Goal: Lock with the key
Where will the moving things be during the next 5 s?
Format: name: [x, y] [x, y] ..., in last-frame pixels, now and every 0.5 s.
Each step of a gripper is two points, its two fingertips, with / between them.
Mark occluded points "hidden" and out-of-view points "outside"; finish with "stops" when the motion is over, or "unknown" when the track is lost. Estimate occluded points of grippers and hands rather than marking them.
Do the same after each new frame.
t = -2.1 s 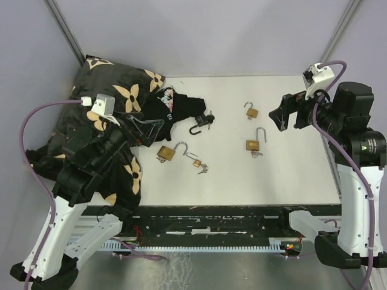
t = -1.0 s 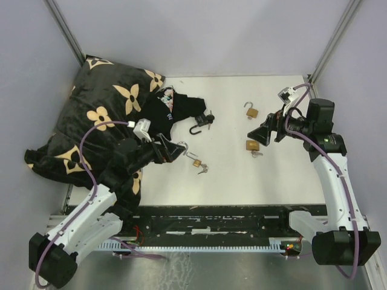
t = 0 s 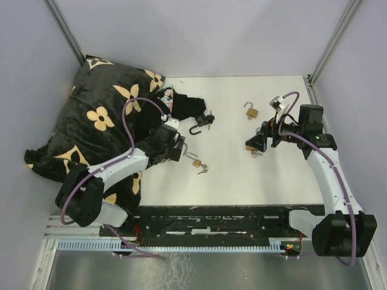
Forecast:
large brass padlock: [171, 152] [171, 152] [171, 152] [171, 152] [175, 153] [188, 156] [200, 158] [208, 155] [215, 151] [218, 152] [221, 157]
robot's left gripper: [156, 147]/[175, 152] [156, 148]/[173, 153] [157, 151]/[174, 156] [160, 151]/[175, 155] [166, 154]/[178, 157] [177, 160]/[188, 160] [194, 160]/[201, 157] [208, 157]/[208, 154] [214, 155]/[213, 153] [218, 158]/[216, 156] [219, 157]/[217, 157]
robot's right gripper: [247, 142]/[257, 133] [246, 143]/[257, 135] [246, 143]/[257, 135] [246, 144]/[257, 135] [233, 149]/[241, 140] [215, 156]/[223, 152] [215, 152]/[226, 150] [221, 138]/[229, 135] [222, 141]/[227, 137] [224, 140]/[224, 139] [226, 143]/[226, 143]

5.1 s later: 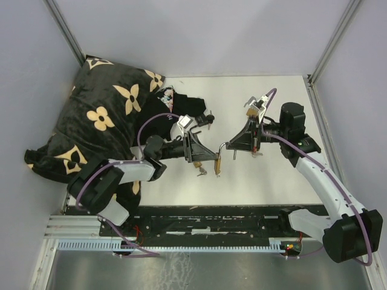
large brass padlock: [221, 158] [226, 161] [225, 158] [224, 155] [224, 152] [223, 149] [223, 146] [222, 143] [222, 144] [222, 146] [223, 147]
robot's left gripper: [218, 156]/[216, 156] [195, 139]/[204, 146] [223, 156]/[228, 160] [226, 160]/[226, 160] [212, 163]/[212, 163] [216, 156]/[216, 156] [228, 147]/[228, 147] [223, 137]/[223, 137] [228, 122]/[228, 122] [232, 117]/[232, 117] [222, 121]/[222, 121]
robot's right gripper: [227, 145]/[227, 145] [229, 149]/[229, 149] [229, 150]/[229, 150] [227, 152]/[227, 152] [228, 159]/[228, 146] [224, 163]/[222, 149] [221, 157]/[219, 142] [222, 156]/[220, 140] [219, 141]/[215, 135] [225, 130]/[215, 126] [227, 136]/[220, 127]

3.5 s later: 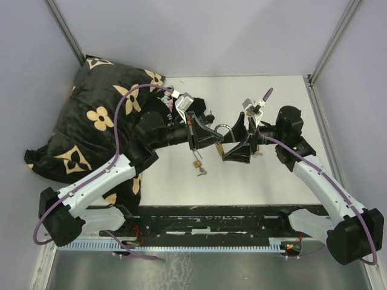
large brass padlock: [222, 143] [222, 144] [222, 146] [223, 147] [223, 149] [223, 151] [224, 152] [224, 154] [224, 156] [224, 157] [225, 159]
robot's left gripper: [223, 137]/[223, 137] [228, 122]/[228, 122] [231, 117]/[231, 117] [221, 121]/[221, 121] [218, 120]/[218, 120] [215, 117]/[215, 117] [214, 120]/[214, 120] [211, 125]/[215, 127] [216, 135]/[218, 138] [214, 147]/[216, 150] [215, 152]/[216, 154]
robot's right gripper: [222, 156]/[220, 141] [219, 140]/[215, 134] [225, 130]/[215, 126] [226, 135]/[220, 127] [221, 132]/[220, 128] [220, 132]/[220, 130] [220, 134]/[220, 133] [220, 140]/[221, 139] [222, 151]/[222, 149] [229, 159]/[228, 157] [230, 161]/[229, 159]

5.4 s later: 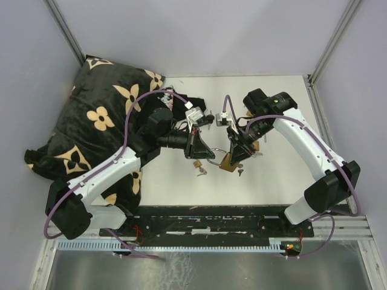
large brass padlock: [225, 160] [224, 156] [223, 151] [221, 146] [220, 142] [219, 137] [218, 133] [217, 128] [216, 123] [214, 119] [213, 114]
robot's left gripper: [215, 156]/[215, 156] [211, 155]/[211, 155] [210, 149]/[210, 149] [209, 144]/[209, 144] [208, 133]/[208, 133] [209, 134]/[209, 134] [212, 123]/[212, 123] [207, 113]/[207, 113] [198, 103]/[198, 103] [198, 100]/[198, 100] [196, 99]/[196, 99]
robot's right gripper: [230, 163]/[229, 161] [225, 163]/[223, 160] [225, 158]/[222, 152] [227, 152]/[224, 147] [228, 149]/[224, 142] [235, 142]/[235, 125] [232, 142]/[233, 120] [234, 144]/[235, 120] [225, 139]/[225, 138] [218, 114]/[218, 114] [218, 112]/[218, 112]

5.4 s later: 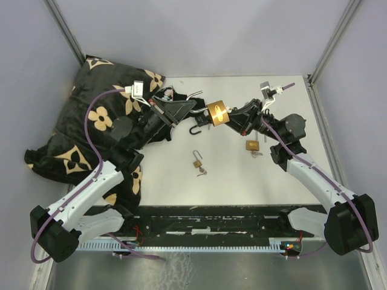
large brass padlock: [212, 111] [212, 112] [211, 114] [211, 116] [211, 117] [210, 121] [208, 127] [207, 129] [207, 128] [208, 126] [209, 124]
robot's left gripper: [194, 100]/[194, 100] [194, 109]/[194, 109] [195, 111]/[195, 111] [195, 112]/[195, 112] [197, 115]/[197, 115] [201, 119]/[201, 119] [202, 122]/[202, 122] [202, 118]/[202, 118] [208, 119]/[208, 119] [206, 118]/[206, 118] [208, 115]/[208, 115]
robot's right gripper: [218, 116]/[218, 116] [218, 126]/[218, 126] [219, 125]/[220, 125] [220, 122]/[221, 120] [221, 121]/[223, 118] [221, 120]/[226, 115] [225, 116]/[230, 113] [227, 113]/[225, 126] [218, 117]/[216, 135] [216, 118]/[214, 138] [215, 115]/[212, 136]

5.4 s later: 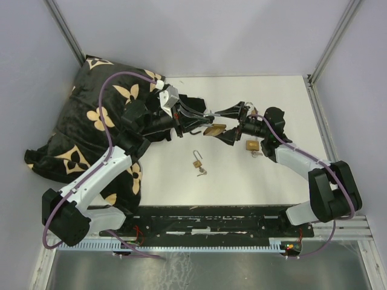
large brass padlock: [211, 126] [211, 127] [210, 129] [214, 127] [213, 125] [211, 123] [212, 119] [212, 118] [213, 119] [214, 120] [213, 122]
robot's left gripper: [209, 118]/[209, 118] [209, 120]/[209, 120] [209, 122]/[209, 122] [208, 123]/[208, 123] [206, 123]/[206, 123] [200, 122]/[200, 122] [198, 117]/[198, 117] [198, 118]/[198, 118] stops
robot's right gripper: [215, 114]/[212, 133] [214, 121]/[213, 142] [213, 121]/[212, 138] [213, 125]/[212, 133] [214, 124]/[213, 128] [216, 117]/[216, 119] [217, 109]/[217, 109] [217, 111]/[217, 109] [217, 113]/[217, 111] [218, 115]/[218, 113] [218, 119]/[218, 117]

